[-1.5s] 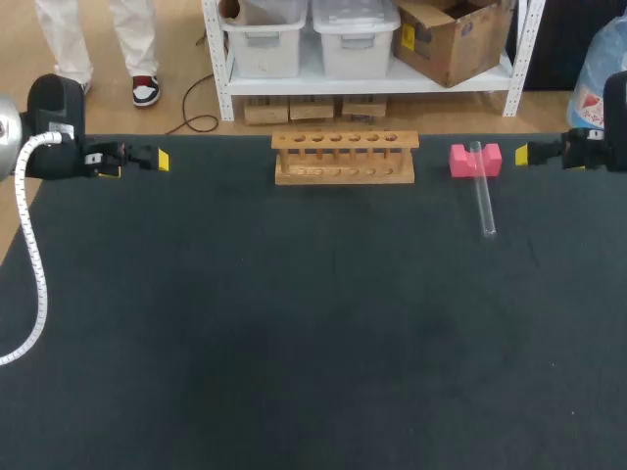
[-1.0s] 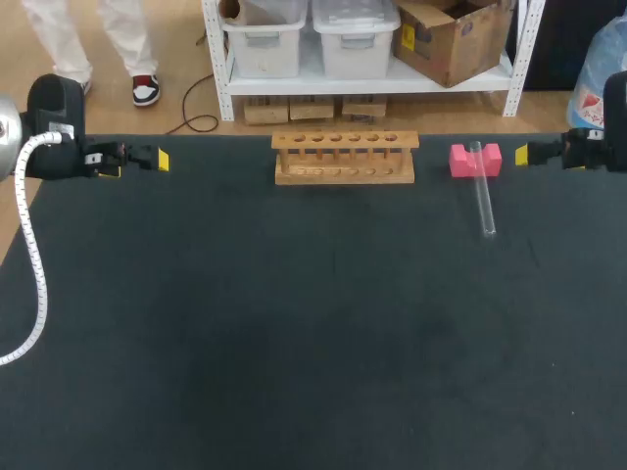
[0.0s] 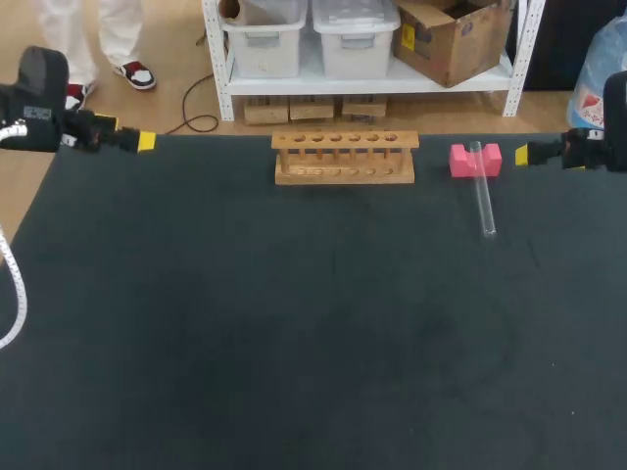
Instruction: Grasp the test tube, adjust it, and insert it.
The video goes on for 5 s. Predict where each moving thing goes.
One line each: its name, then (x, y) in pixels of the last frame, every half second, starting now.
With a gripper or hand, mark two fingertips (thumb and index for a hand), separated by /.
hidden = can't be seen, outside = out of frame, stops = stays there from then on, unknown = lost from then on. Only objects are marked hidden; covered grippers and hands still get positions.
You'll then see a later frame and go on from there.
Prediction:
robot's left gripper: (117, 125)/(150, 141) (155, 114)/(170, 138) (196, 113)/(203, 137) (211, 112)/(214, 135) stops
robot's right gripper: (520, 160)/(565, 163) (520, 160)/(565, 163) (520, 160)/(565, 163) (520, 160)/(565, 163) (520, 160)/(565, 163) (510, 151)/(558, 150) (487, 164)/(538, 157) (478, 172)/(532, 163) (468, 181)/(523, 174) (462, 183)/(515, 178) (462, 190)/(511, 183)

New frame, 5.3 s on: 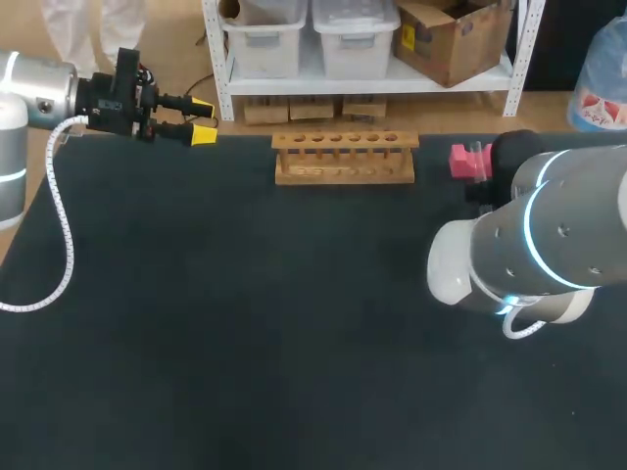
clear glass test tube: (482, 189) (482, 189) (482, 189) (483, 184) (478, 171) (466, 157) (429, 146) (395, 145) (382, 148) (379, 149) (378, 152)
robot's right gripper: (473, 190)/(500, 186) (475, 192)/(492, 189) (474, 192)/(485, 190) (476, 193)/(487, 192) (476, 179)/(487, 179) (460, 159)/(472, 160) (418, 146)/(431, 146) (388, 145)/(400, 145) (377, 151)/(389, 151) (374, 153)/(385, 153) (372, 157)/(383, 157)

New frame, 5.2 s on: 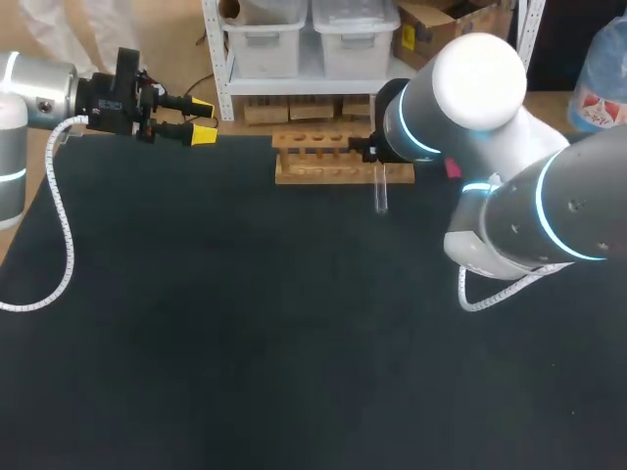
clear glass test tube: (378, 154) (380, 148) (379, 153) (379, 151) (382, 141) (391, 130) (395, 128) stops
hand on the left: outside outside outside outside (31, 41)/(20, 46) outside outside outside (397, 104)/(408, 148) (393, 99)/(392, 157) (112, 70)/(114, 92)
hand on the right: outside outside outside outside outside outside (185, 20)/(187, 30) (245, 34)/(252, 44) (305, 49)/(316, 59) (299, 35)/(310, 45) (192, 39)/(199, 51)
robot's right gripper: (372, 159)/(383, 159) (374, 152)/(386, 152) (372, 159)/(384, 159) (371, 160)/(383, 160) (373, 150)/(385, 150) (386, 134)/(399, 135) stops

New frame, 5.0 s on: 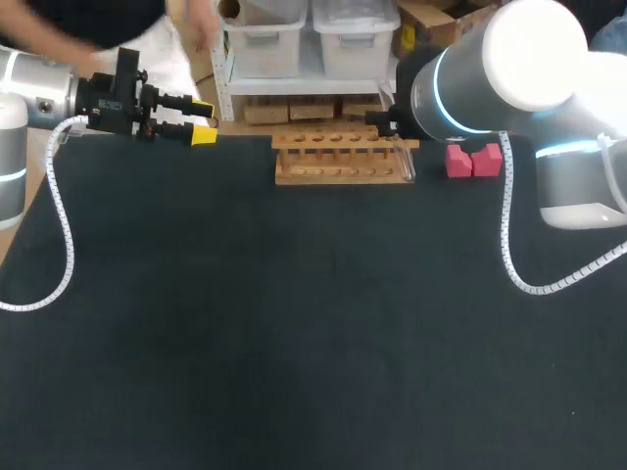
clear glass test tube: (396, 131) (387, 147) (378, 150) (377, 154) (377, 154) (379, 148) (379, 151) (380, 152) (387, 143) (393, 134) (396, 131)
hand on the left: (112, 70)/(114, 92) outside outside (89, 4)/(80, 13) (72, 2)/(66, 10) (72, 1)/(63, 7) stops
hand on the right: (192, 39)/(199, 51) (122, 7)/(129, 11) outside outside outside outside outside outside outside outside outside
robot's right gripper: (388, 132)/(400, 132) (380, 149)/(392, 149) (372, 152)/(384, 152) (370, 157)/(382, 157) (370, 159)/(382, 160) (373, 152)/(384, 152) (374, 159)/(385, 159) (372, 161)/(383, 162) (374, 147)/(386, 148) (385, 132)/(398, 133) (389, 133)/(402, 134)

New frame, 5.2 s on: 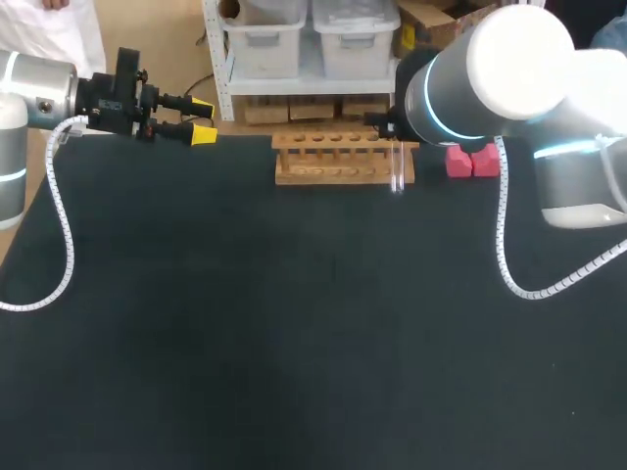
clear glass test tube: (396, 131) (395, 113) (390, 83) (386, 73) (384, 78) (381, 83) (379, 89) (378, 94) (377, 100) (375, 106) (374, 114)
hand on the left: (68, 3)/(58, 9) (68, 3)/(58, 9) (69, 3)/(59, 9) (70, 3)/(60, 9) (71, 2)/(61, 8) (72, 2)/(61, 8) (72, 9)/(63, 16) (72, 20)/(65, 30) (72, 31)/(68, 44) (72, 34)/(68, 46) (73, 31)/(66, 39)
robot's right gripper: (389, 133)/(402, 134) (391, 117)/(404, 118) (381, 86)/(394, 88) (383, 68)/(396, 70) (380, 69)/(393, 70) (377, 72)/(390, 73) (379, 77)/(391, 78) (376, 81)/(388, 82) (372, 90)/(384, 91) (369, 104)/(381, 105) (367, 116)/(379, 117)

